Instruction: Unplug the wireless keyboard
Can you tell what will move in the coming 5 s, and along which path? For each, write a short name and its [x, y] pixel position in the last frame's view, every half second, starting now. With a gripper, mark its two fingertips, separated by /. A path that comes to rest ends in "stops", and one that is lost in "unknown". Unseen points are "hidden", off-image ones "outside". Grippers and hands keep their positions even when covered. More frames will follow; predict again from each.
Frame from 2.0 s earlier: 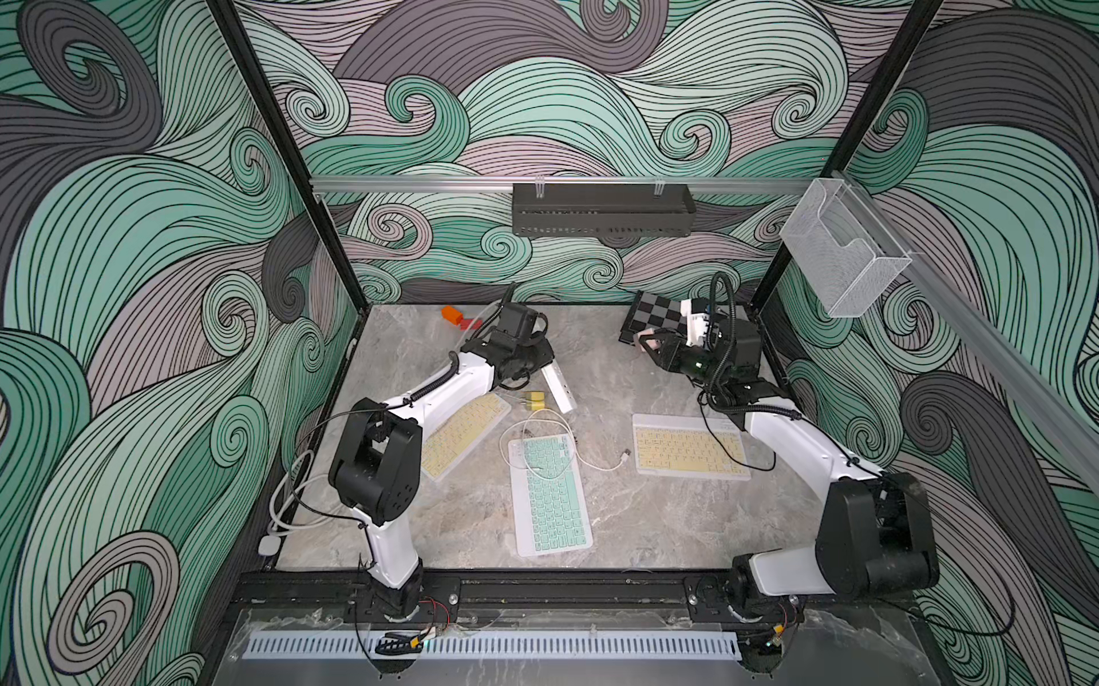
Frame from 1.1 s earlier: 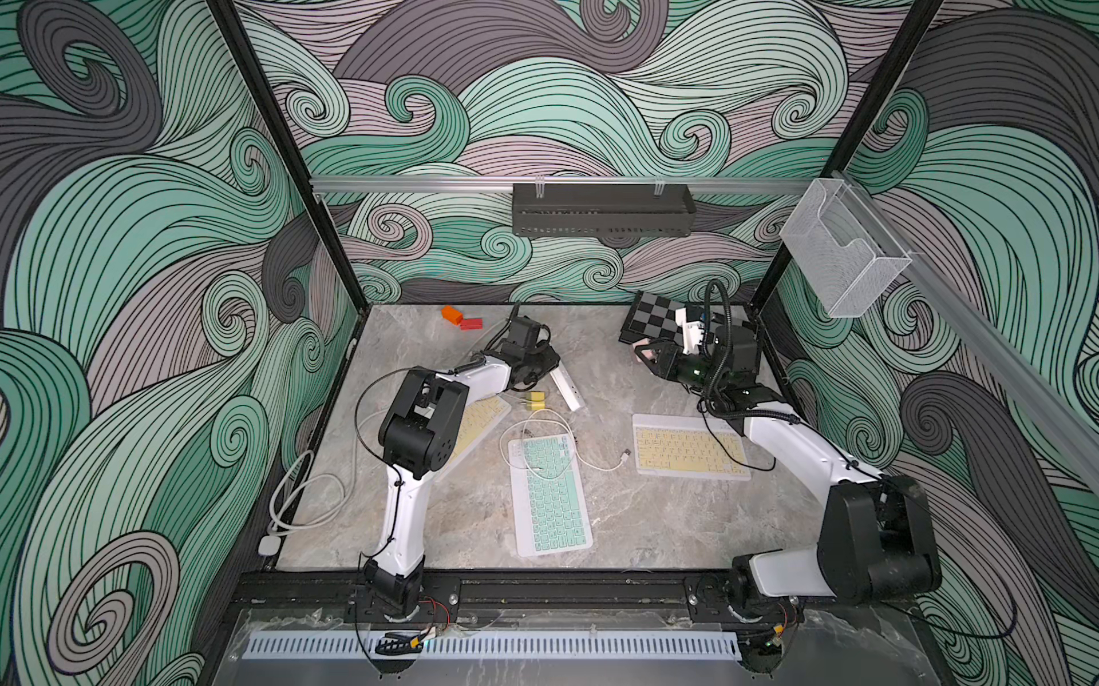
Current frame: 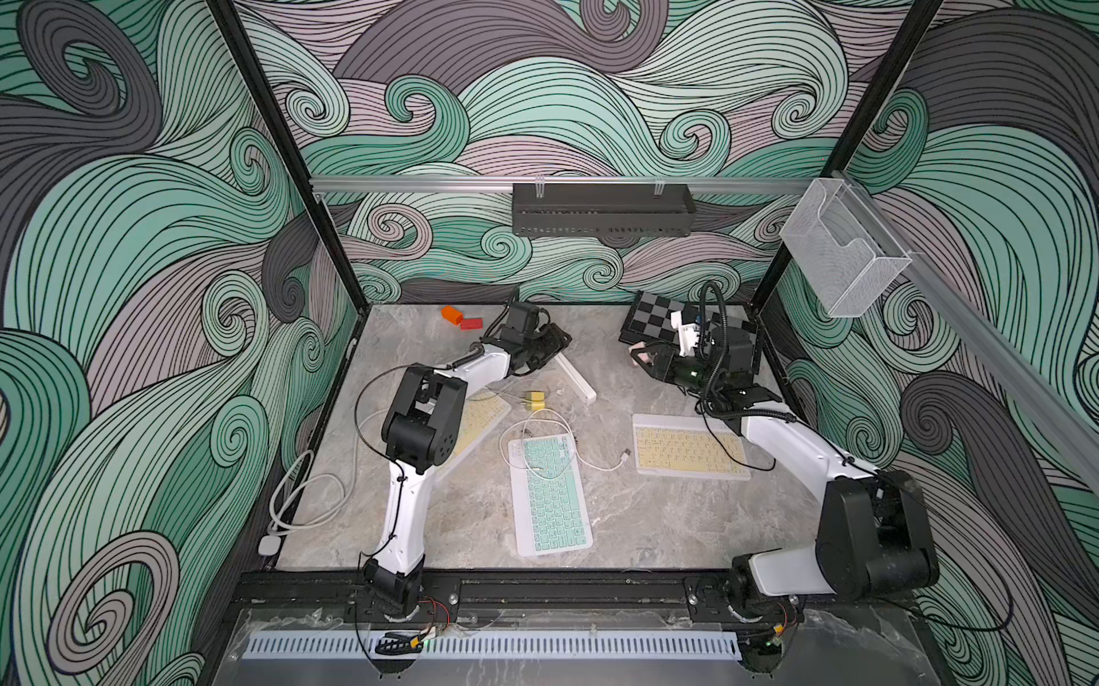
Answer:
pink charger block: [642, 357] [625, 384] [610, 413] [603, 420] hidden hidden hidden hidden [604, 396] [594, 389] [598, 382]
left gripper: [558, 350]/[570, 338] [561, 355]/[572, 345] [572, 391]/[580, 382] [582, 409]/[590, 401] [598, 432]/[610, 419] [605, 438]/[619, 422] [601, 432]/[614, 416] [596, 424]/[611, 409] [599, 412]/[610, 401] [591, 403]/[601, 393] [596, 398]/[604, 389]
right gripper: [637, 360]/[646, 350] [620, 389]/[627, 377] [610, 415]/[610, 403] [615, 411]/[612, 401] [640, 399]/[636, 388] [644, 408]/[641, 397] [644, 404]/[640, 393] [637, 394]/[634, 384] [623, 379]/[622, 369] [615, 381]/[611, 370] [610, 381]/[606, 370]

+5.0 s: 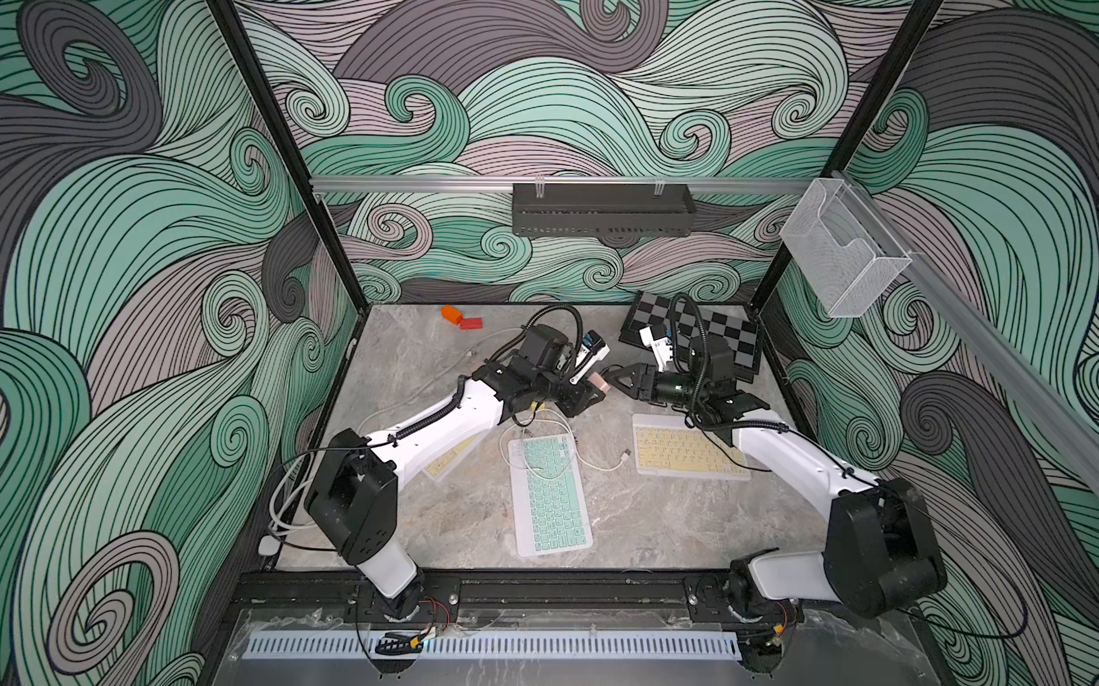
left gripper: [596, 398]/[604, 389] [599, 402]/[607, 394] [599, 400]/[607, 392] [601, 397]/[608, 388] [601, 396]/[608, 388] [589, 414]/[597, 405] [577, 418]/[587, 410] [567, 418]/[579, 410] [557, 418]/[570, 410] [573, 413]/[585, 404] [601, 417]/[612, 409]
right gripper: [610, 381]/[606, 370] [610, 381]/[606, 370] [610, 379]/[606, 369] [611, 376]/[609, 366] [611, 376]/[610, 365] [635, 352]/[633, 343] [634, 362]/[632, 353] [625, 381]/[622, 373] [616, 401]/[613, 392] [684, 423]/[677, 412] [743, 436]/[733, 423]

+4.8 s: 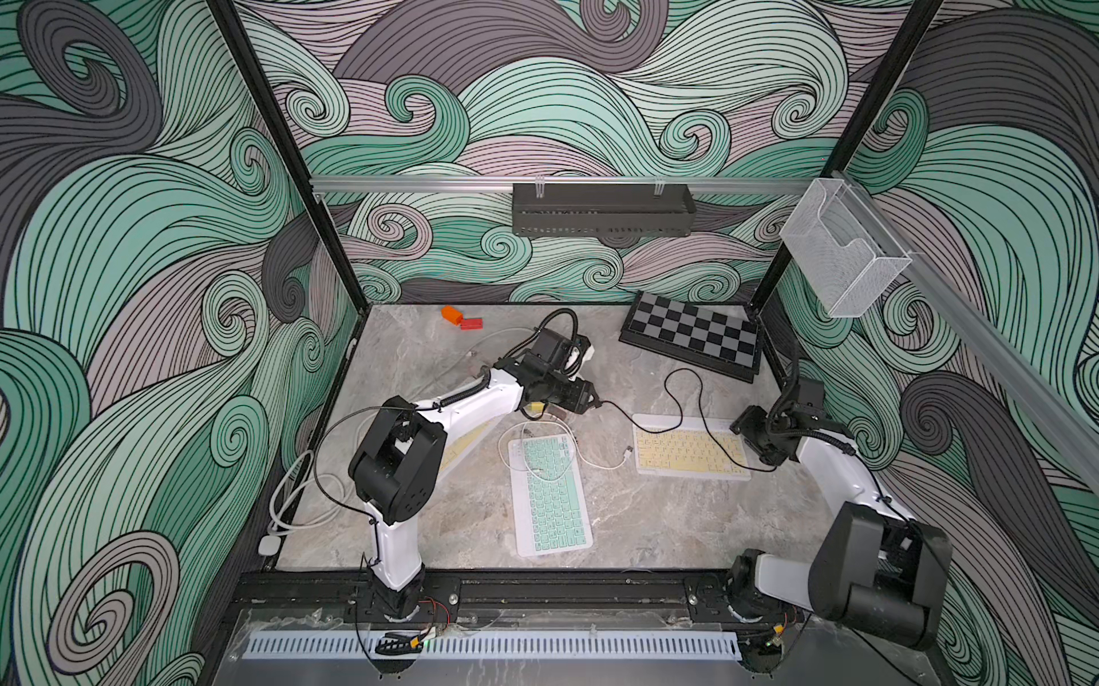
black charging cable: [682, 413] [682, 413] [682, 413] [681, 409] [669, 403] [663, 400] [661, 400] [661, 398] stops
left gripper: [589, 408]/[599, 400] [625, 435]/[638, 427] [635, 448]/[649, 439] [635, 447]/[649, 439] [633, 443]/[647, 434] [631, 444]/[644, 435] [630, 444]/[644, 436] [629, 446]/[643, 437] [629, 446]/[642, 437] [637, 440]/[649, 432] [654, 428]/[664, 420]
right gripper: [742, 439]/[731, 425] [744, 430]/[737, 418] [747, 423]/[740, 411] [742, 413]/[736, 402] [712, 404]/[707, 394] [708, 392]/[705, 381] [705, 389]/[701, 379] [705, 387]/[702, 376] [705, 382]/[701, 371] [706, 375]/[703, 364] [711, 366]/[707, 355]

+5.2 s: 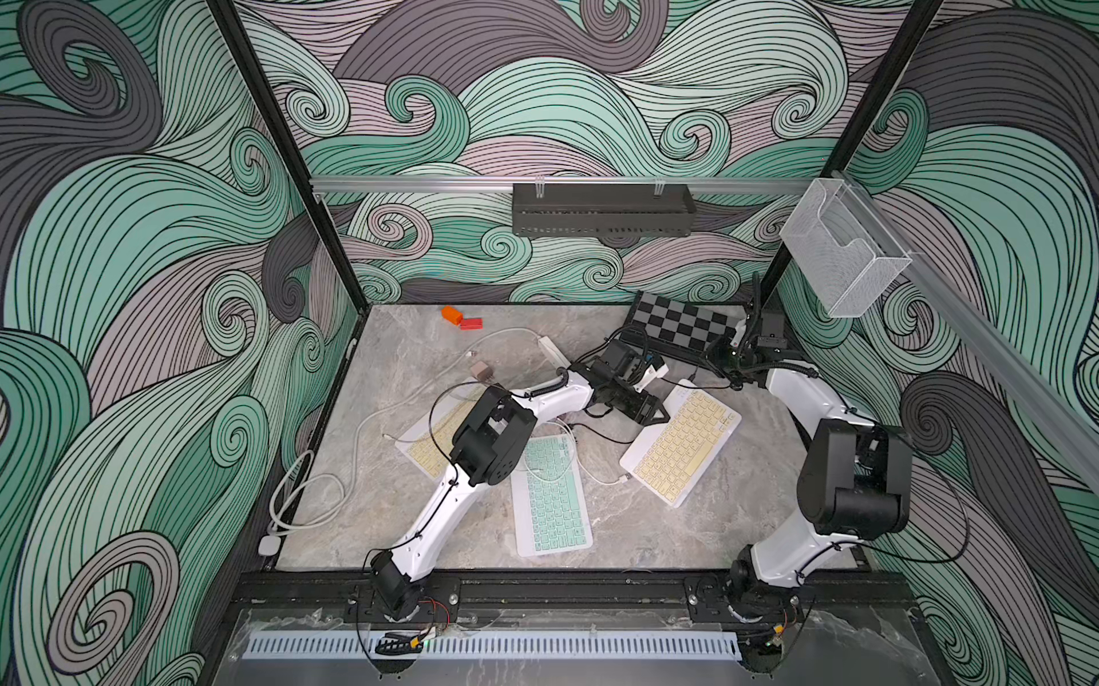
white keyboard with yellow keys: [680, 442] [680, 444] [674, 446] [670, 443] [667, 444] [665, 446] [662, 428] [661, 427] [661, 431] stops
left gripper: [661, 424]/[670, 415] [666, 417]/[675, 410] [662, 417]/[671, 410] [661, 413]/[670, 407] [659, 414]/[667, 408] [658, 415]/[665, 410] [652, 398]/[659, 393] stops
right gripper: [713, 362]/[709, 352] [711, 362]/[708, 352] [715, 366]/[712, 355] [729, 379]/[725, 369] [711, 379]/[707, 369] [693, 379]/[689, 369] [694, 371]/[691, 360] [699, 363]/[695, 353] [701, 359]/[698, 348] [683, 386]/[680, 376] [678, 376]/[675, 365]

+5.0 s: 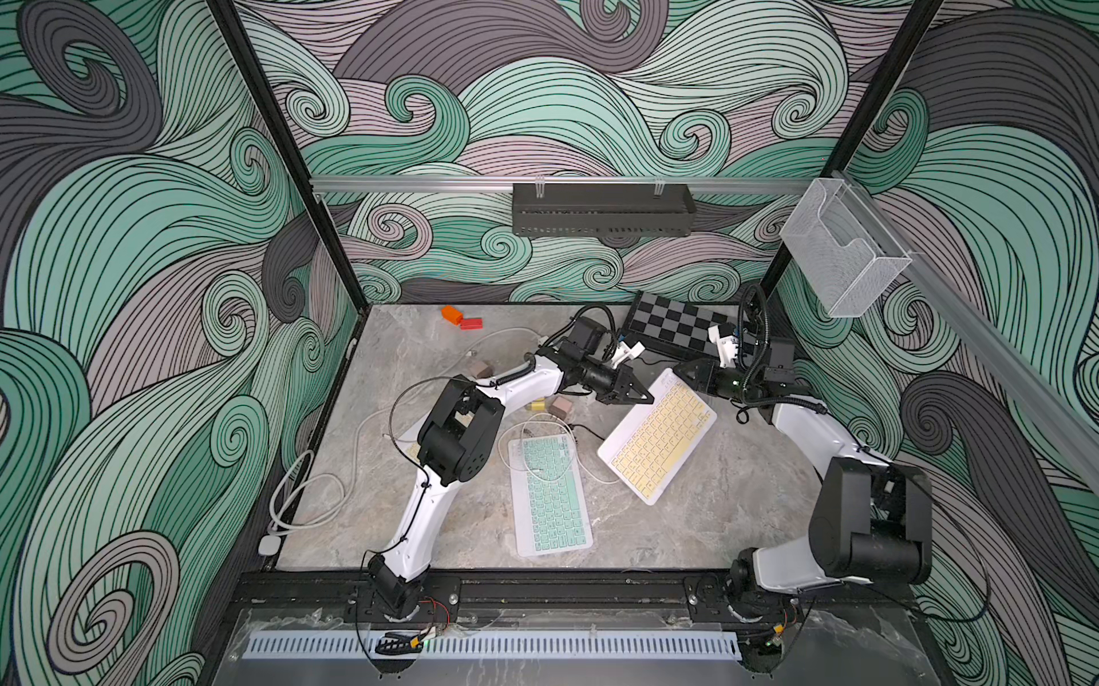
white keyboard with yellow keys: [656, 436] [656, 433] [660, 435] [660, 425] [659, 427] [661, 429] [658, 431] [656, 441] [656, 451] [660, 457] [669, 479]
black charging cable: [639, 394] [639, 394] [639, 394] [639, 393] [639, 393] [639, 393] [639, 393] [640, 396] [642, 401] [643, 409] [649, 427]
left gripper: [647, 405]/[654, 400] [644, 402]/[651, 397] [650, 403]/[657, 398] [646, 393]/[653, 386] [647, 393]/[654, 388] [647, 396]/[654, 390] [645, 398]/[652, 393] [644, 408]/[651, 403] [645, 416]/[652, 411] [652, 423]/[658, 418] [663, 445]/[670, 439]
right gripper: [678, 376]/[675, 365] [677, 371]/[673, 361] [681, 366]/[678, 356] [689, 367]/[686, 356] [686, 366]/[682, 356] [682, 364]/[679, 354] [683, 360]/[679, 350] [691, 362]/[687, 351] [700, 372]/[696, 361] [706, 387]/[702, 377] [714, 386]/[710, 375]

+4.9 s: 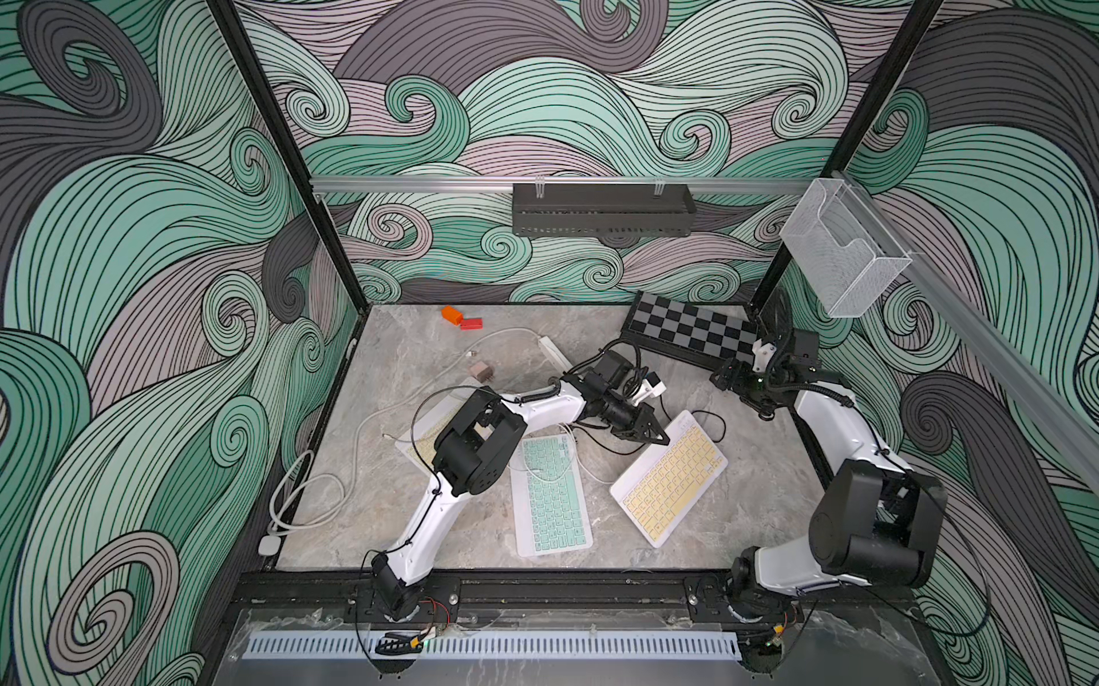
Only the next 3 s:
black charging cable: [649, 427] [649, 427] [639, 420] [631, 415] stops
left gripper: [663, 444]/[670, 439] [665, 445]/[672, 440] [652, 418]/[662, 409] [579, 405]/[589, 388] [473, 409]/[476, 383] [455, 415]/[455, 389] [445, 418]/[443, 393]
right gripper: [714, 382]/[711, 372] [712, 396]/[709, 384] [693, 416]/[689, 395] [676, 427]/[669, 402] [675, 420]/[670, 393] stops

